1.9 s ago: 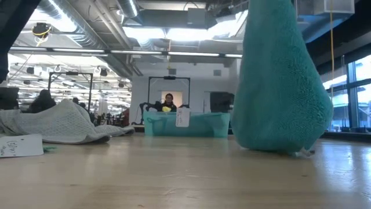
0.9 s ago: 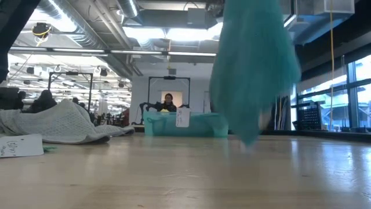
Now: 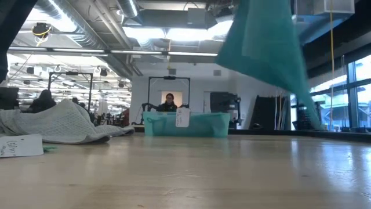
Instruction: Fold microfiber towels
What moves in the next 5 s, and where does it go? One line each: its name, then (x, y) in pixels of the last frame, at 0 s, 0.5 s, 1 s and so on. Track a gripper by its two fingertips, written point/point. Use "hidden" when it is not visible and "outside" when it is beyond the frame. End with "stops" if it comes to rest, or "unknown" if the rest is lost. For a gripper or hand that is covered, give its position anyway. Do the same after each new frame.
teal microfiber towel: (267, 41) (263, 33) (267, 22) (267, 8) (256, 17) (258, 41) (263, 68) (249, 76) (237, 81) (281, 123) (307, 147)
robot's right gripper: outside outside outside outside outside outside outside outside outside outside (266, 6)/(259, 21)

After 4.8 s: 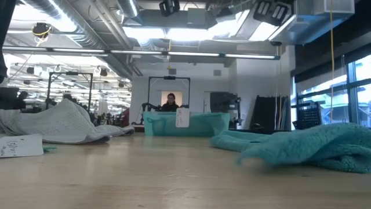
robot's right gripper: outside outside/(260, 9) outside outside outside outside (313, 49)/(308, 57) (280, 87)/(274, 94) (273, 123)/(266, 130) (263, 124)/(250, 131) (271, 138)/(253, 145)

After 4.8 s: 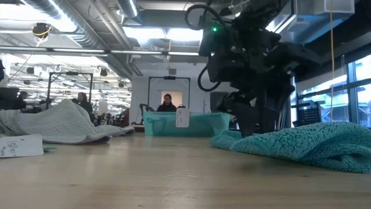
teal microfiber towel: (307, 147) (311, 147) (311, 143) (307, 136) (325, 143) (328, 145) (324, 144) (306, 144) (282, 143) (254, 140) (243, 139)
robot's right gripper: (264, 134)/(246, 141) (280, 140)/(263, 146) (290, 140)/(285, 142) (295, 77)/(294, 78) outside outside (316, 99)/(309, 102) (285, 147)/(284, 148) (154, 101)/(155, 103) (226, 43)/(225, 45) outside

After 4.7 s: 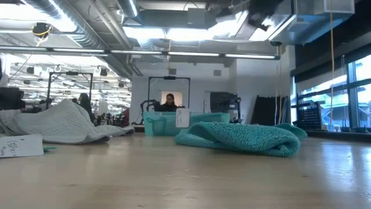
teal microfiber towel: (243, 139) (243, 139) (243, 139) (243, 139) (243, 139) (243, 139) (243, 139) (245, 137) (251, 130) (266, 112) (275, 109)
robot's left gripper: outside outside (182, 44)/(198, 29) (206, 103)/(227, 81) (180, 132)/(200, 113) (167, 148)/(187, 128) (190, 139)/(207, 119) (212, 149)/(232, 128) (234, 118)/(243, 107) (286, 46)/(286, 46) (303, 26)/(303, 26)
robot's right gripper: (250, 9)/(250, 10) outside outside outside outside outside outside outside outside outside outside

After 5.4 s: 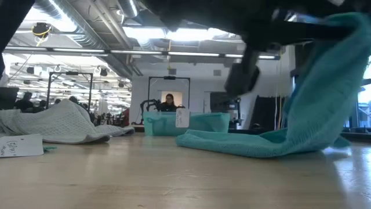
teal microfiber towel: (301, 116) (304, 151) (304, 151) (308, 150) (310, 150) (310, 150) (310, 150) (294, 148) (273, 147) (261, 146) (261, 146)
robot's left gripper: outside outside outside outside outside (314, 61)/(321, 53) outside outside outside outside outside
robot's right gripper: outside/(370, 9) outside outside outside outside outside (344, 131)/(343, 132) (271, 146)/(271, 146) (197, 129)/(197, 130) (223, 104)/(223, 105) (225, 124)/(228, 134)

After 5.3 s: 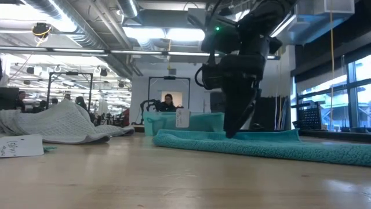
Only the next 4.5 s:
teal microfiber towel: (261, 146) (260, 146) (261, 146) (265, 146) (267, 146) (266, 146) (261, 146) (257, 146) (253, 146) (248, 146)
robot's right gripper: (225, 131)/(227, 137) (227, 133)/(230, 138) (223, 142)/(228, 146) (226, 134)/(230, 138) (229, 142)/(231, 144) (229, 142)/(231, 144) (222, 127)/(222, 127) (238, 138)/(246, 145) (223, 131)/(233, 139) (220, 139)/(229, 144)

